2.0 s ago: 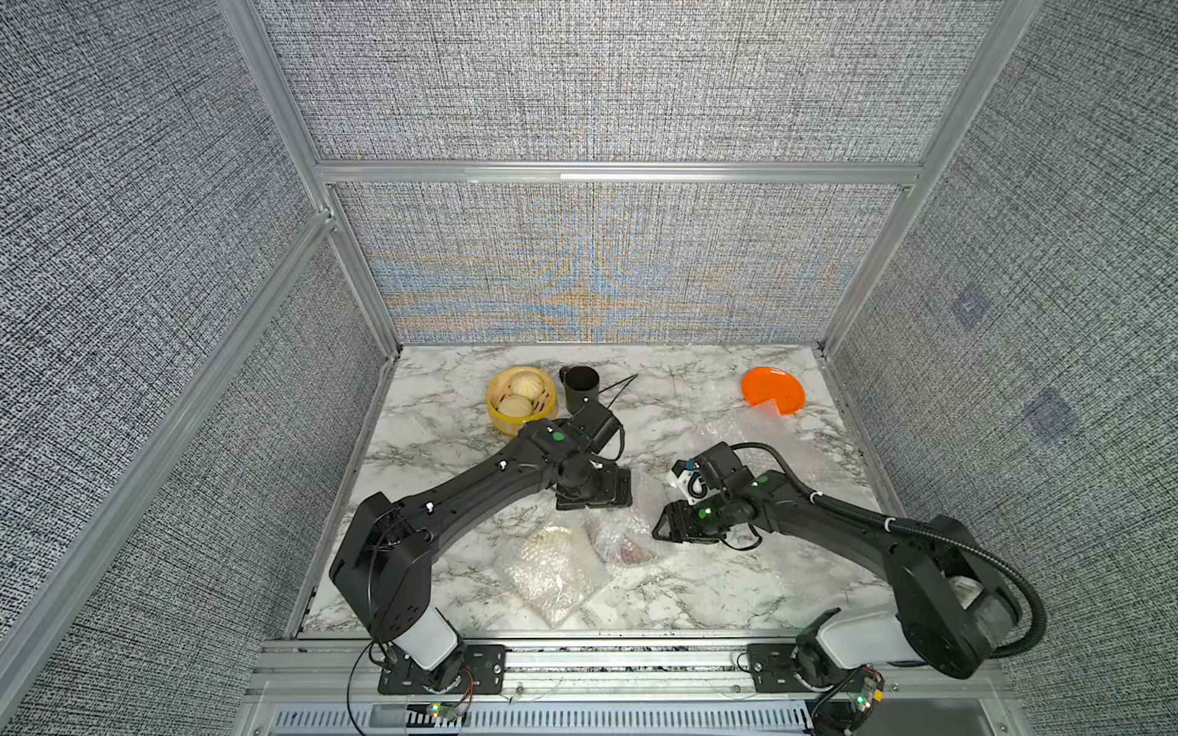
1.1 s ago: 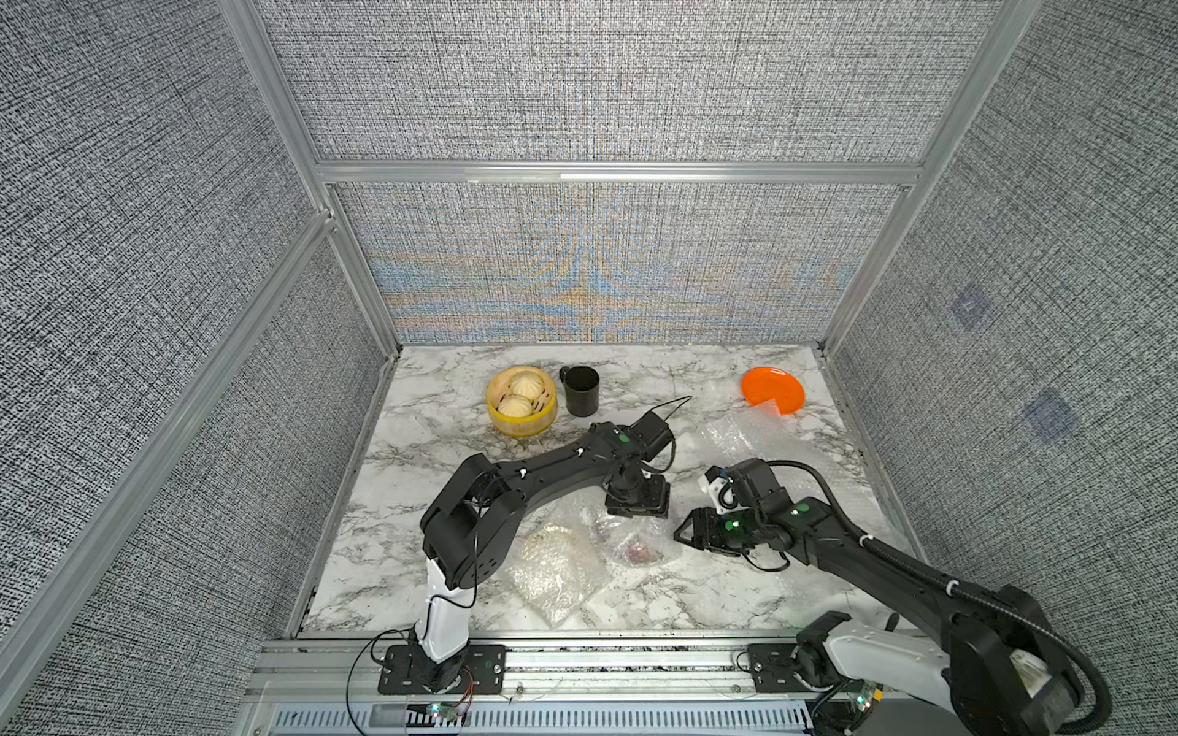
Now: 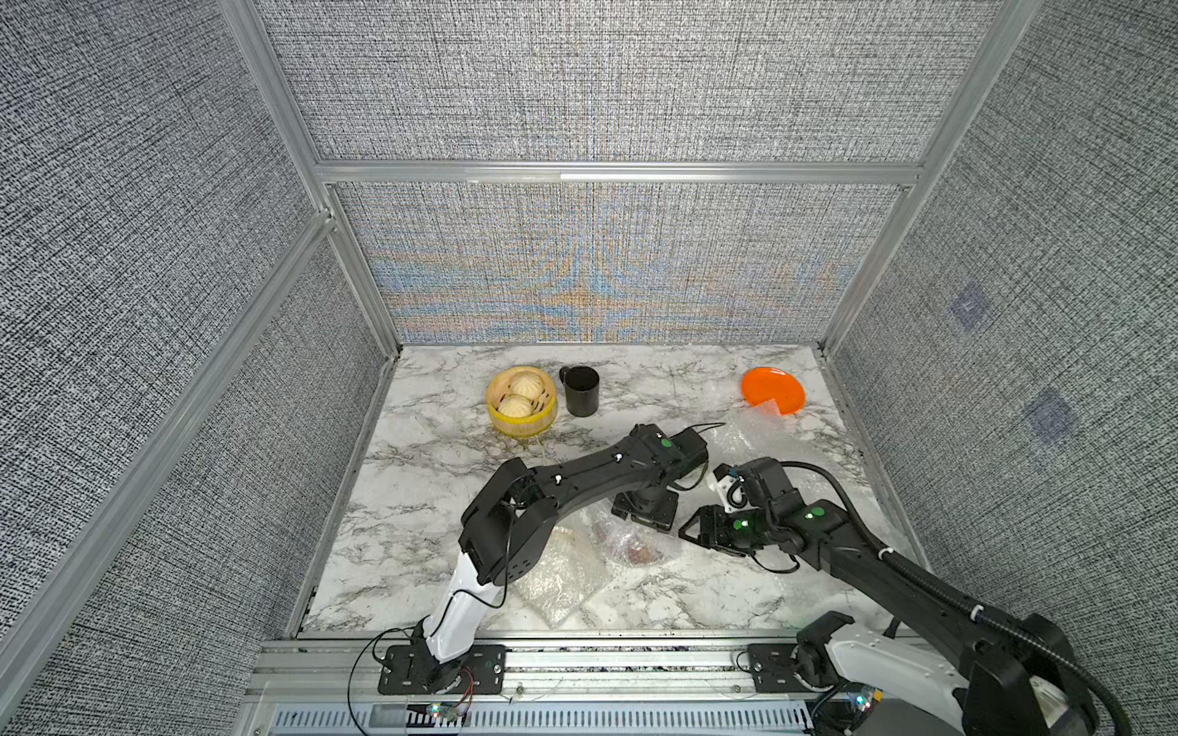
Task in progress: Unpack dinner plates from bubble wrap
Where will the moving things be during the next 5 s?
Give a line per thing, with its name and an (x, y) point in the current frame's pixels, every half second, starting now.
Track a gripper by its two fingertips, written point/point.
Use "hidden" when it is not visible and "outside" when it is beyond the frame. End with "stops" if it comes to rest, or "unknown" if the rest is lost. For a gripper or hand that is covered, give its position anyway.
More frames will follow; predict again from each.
red floral plate: (637, 535) (637, 535) (630, 534) (666, 523) (698, 519) (703, 517) (678, 520) (666, 521) stops
clear bubble wrap sheet: (637, 532) (637, 532) (632, 528) (652, 524) (668, 523) stops
robot's left gripper: (627, 517)/(657, 528) (615, 515)/(638, 526) (620, 514)/(620, 514) (651, 500)/(652, 501) (661, 507)/(662, 507) (649, 509)/(650, 510) (613, 524)/(615, 524) (616, 482)/(648, 486) (606, 524)/(633, 526) (614, 465)/(645, 468) (600, 459)/(634, 461)
robot's right gripper: (679, 534)/(698, 540) (682, 539)/(701, 545) (671, 536)/(689, 540) (664, 530)/(689, 528) (690, 539)/(719, 529) (684, 528)/(715, 517) (710, 503)/(742, 505) (677, 487)/(696, 491) (690, 515)/(708, 526) (690, 463)/(710, 471) (653, 450)/(673, 459)

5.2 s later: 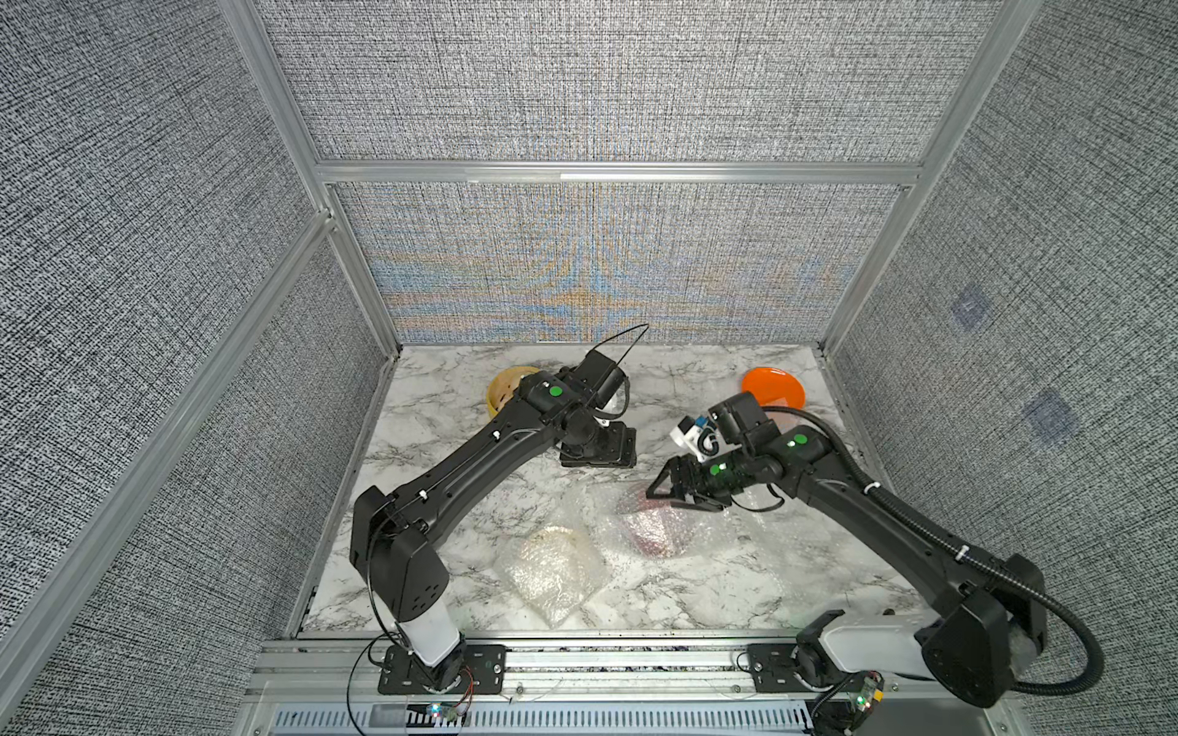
red floral plate: (657, 521) (657, 521) (657, 521) (656, 520) (650, 508) (640, 488) (628, 484) stops
clear bubble wrap sheet: (663, 523) (658, 524) (654, 524) (651, 523) (645, 513) (637, 496) stops
robot's left gripper: (594, 461)/(634, 461) (623, 466)/(664, 465) (615, 480)/(654, 478) (608, 493)/(648, 490) (595, 501)/(635, 497) (586, 491)/(628, 487) (604, 479)/(643, 478) (608, 489)/(644, 491) (640, 497)/(677, 500) (673, 523)/(711, 525) (662, 483)/(709, 491)
robot's right gripper: (649, 494)/(672, 502) (674, 572)/(702, 583) (675, 568)/(703, 584) (676, 551)/(701, 569) (659, 513)/(682, 530) (643, 453)/(668, 464) (674, 490)/(699, 501) (681, 487)/(704, 499) (690, 475)/(713, 489) (721, 445)/(741, 465) (723, 449)/(740, 469)

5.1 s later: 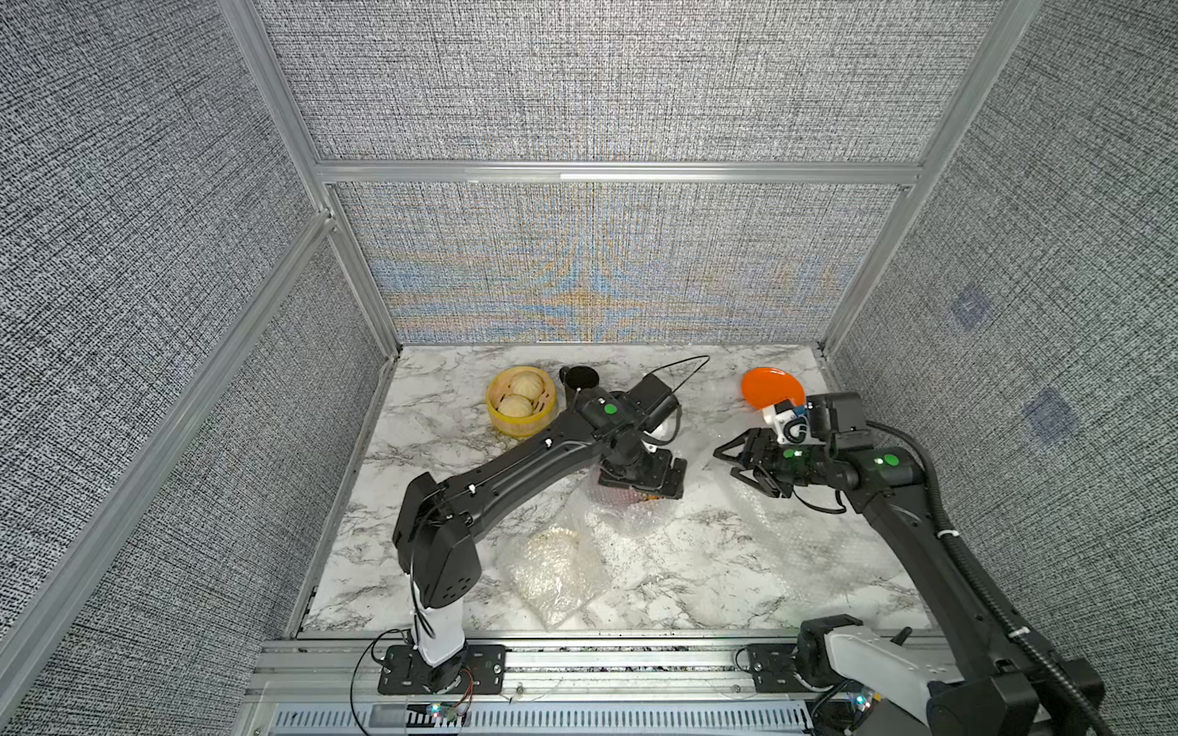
red floral plate: (630, 484) (631, 478) (639, 484) (634, 484) (628, 486) (631, 489) (634, 496) (639, 502) (642, 505) stops
robot's left gripper: (632, 486)/(680, 494) (559, 492)/(607, 488) (566, 490)/(608, 486) (563, 493)/(605, 492) (548, 497)/(589, 499) (557, 493)/(595, 496) (569, 504)/(588, 506) (565, 496)/(599, 503) (582, 516)/(615, 530) (597, 519)/(629, 534) (598, 523)/(628, 543)
robot's right gripper: (715, 453)/(731, 470) (643, 469)/(659, 477) (627, 531)/(640, 534) (630, 540)/(657, 549) (629, 513)/(664, 517) (633, 525)/(657, 527) (666, 553)/(666, 553) (652, 536)/(674, 545) (660, 542)/(665, 544) (657, 536)/(677, 547) (665, 514)/(691, 531)

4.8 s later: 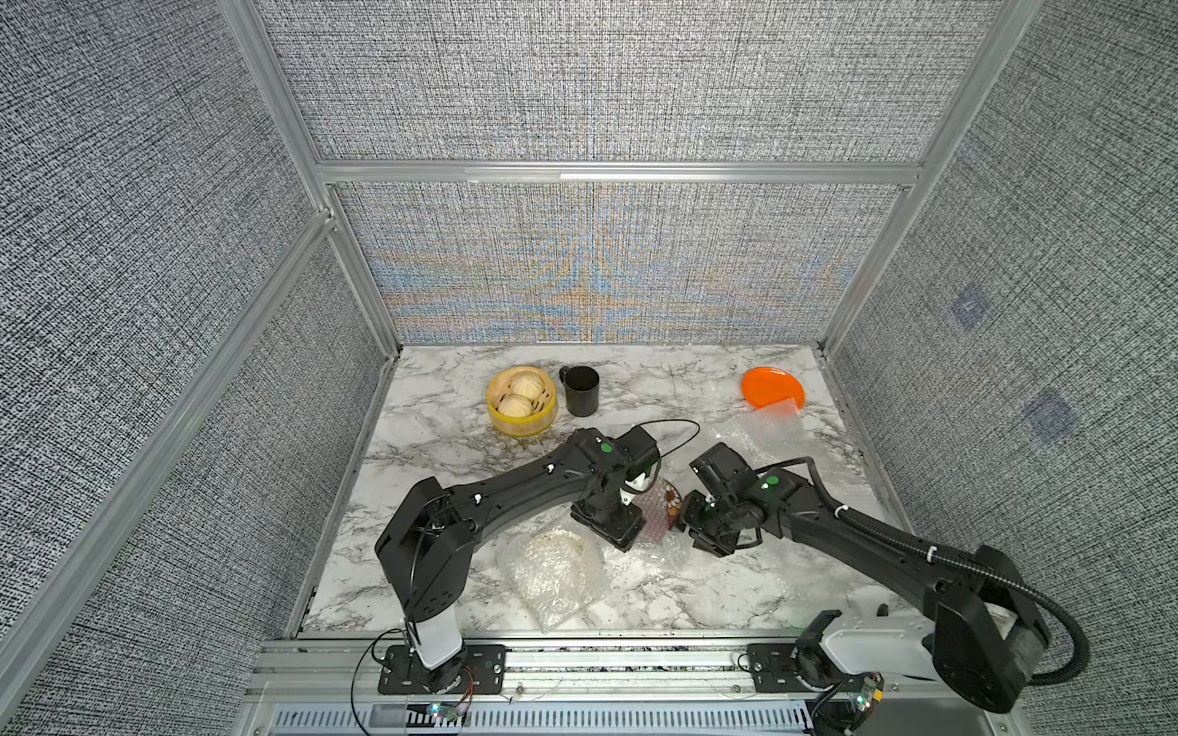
robot's left gripper: (598, 526)/(628, 546) (595, 508)/(624, 525) (588, 511)/(614, 525) (585, 493)/(614, 507) (603, 478)/(637, 491) (623, 487)/(666, 507) (622, 482)/(661, 507) (632, 484)/(634, 485) (631, 482)/(632, 482) (623, 480)/(624, 480) (598, 467)/(631, 476)
robot's right gripper: (671, 528)/(693, 543) (660, 511)/(686, 524) (695, 548)/(699, 550) (684, 540)/(702, 550) (664, 500)/(679, 509) (698, 524)/(713, 536) (698, 525)/(712, 536) (689, 529)/(706, 541) (659, 503)/(682, 516) (705, 551)/(706, 552) (686, 517)/(707, 531)

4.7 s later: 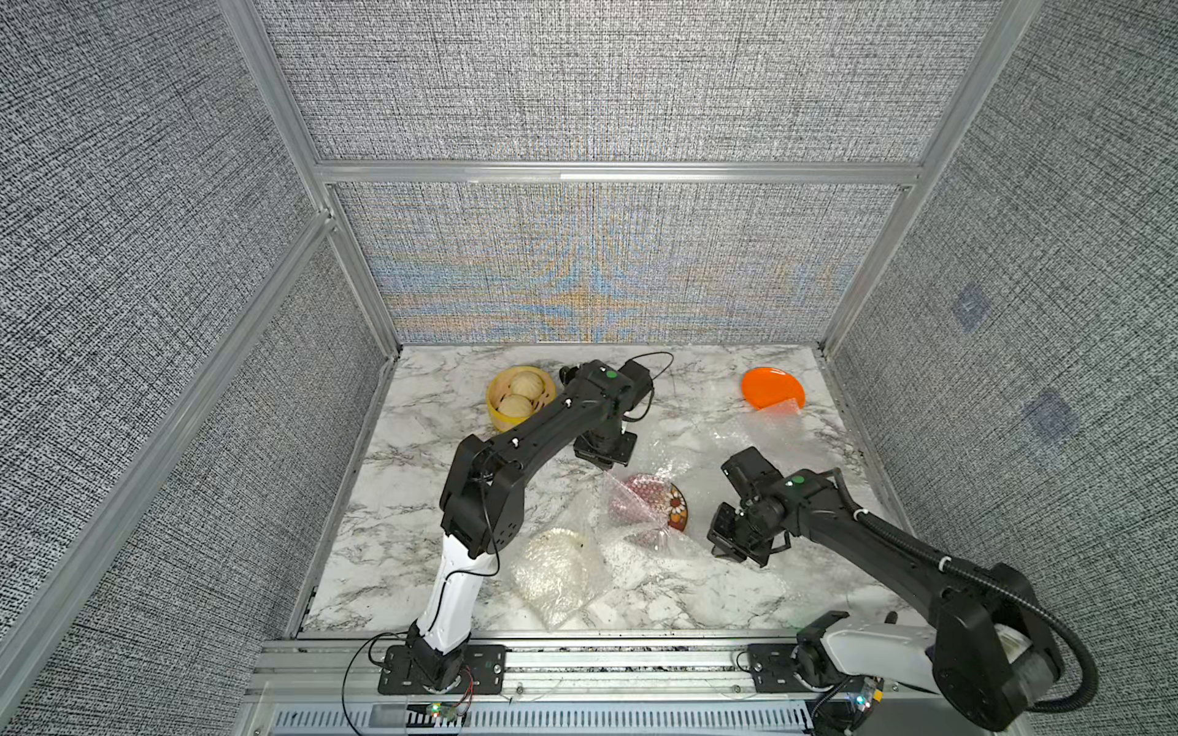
robot's left gripper: (606, 468)/(606, 469) (612, 480)/(647, 491) (627, 503)/(660, 518) (644, 525)/(651, 528) (638, 512)/(639, 513) (608, 481)/(635, 489) (579, 496)/(617, 508) (567, 495)/(605, 508) (565, 492)/(602, 506) (548, 494)/(586, 509) (515, 496)/(556, 509)
robot's right gripper: (714, 552)/(716, 553) (677, 508)/(698, 521) (677, 525)/(701, 538) (679, 549)/(704, 562) (674, 557)/(692, 567) (676, 548)/(697, 561) (672, 526)/(695, 540) (651, 526)/(674, 539) (646, 540)/(668, 554) (633, 501)/(634, 501) (567, 456)/(567, 456)

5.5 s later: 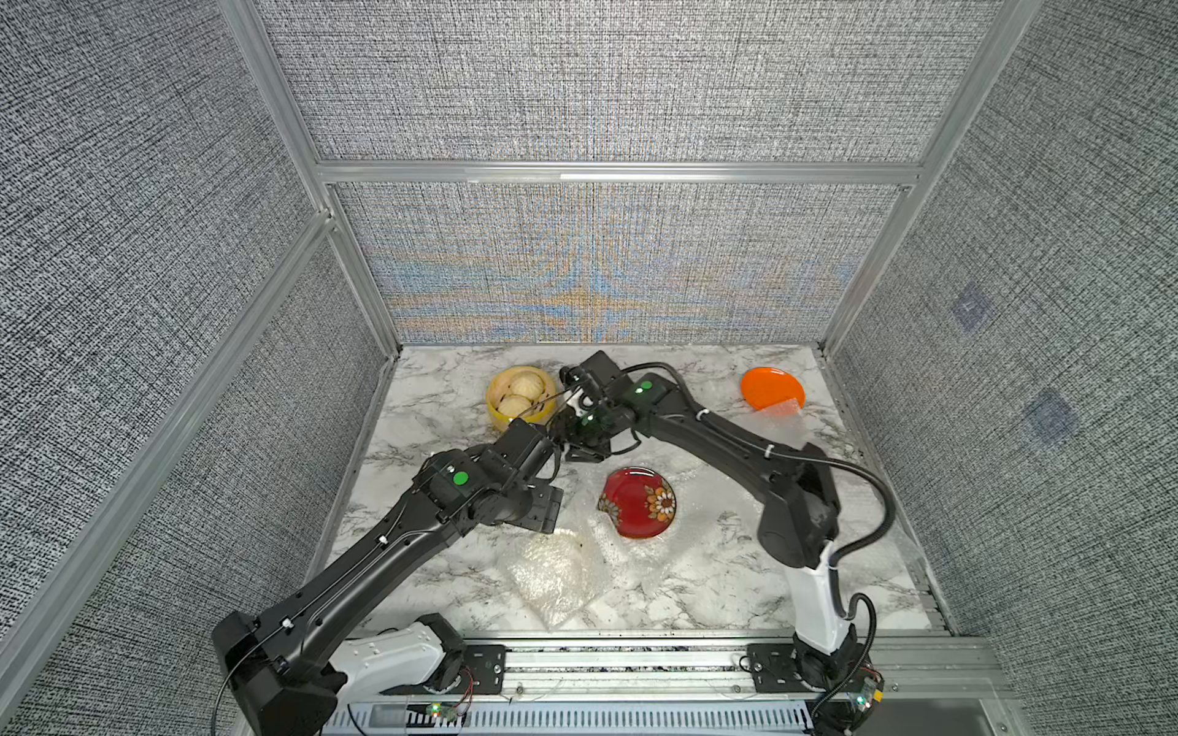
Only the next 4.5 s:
robot's left gripper: (512, 498)/(554, 509) (571, 493)/(608, 503) (598, 482)/(611, 487) (572, 467)/(579, 469) (570, 438)/(593, 441) (620, 465)/(643, 466) (596, 485)/(618, 485) (583, 488)/(605, 489) (589, 488)/(610, 487) (597, 494)/(613, 493)
robot's right gripper: (543, 448)/(566, 456) (650, 505)/(672, 517) (646, 519)/(663, 530) (658, 571)/(671, 579) (663, 520)/(679, 533) (668, 498)/(683, 512) (665, 508)/(680, 522) (659, 504)/(673, 516) (660, 504)/(673, 517) (653, 497)/(663, 507)

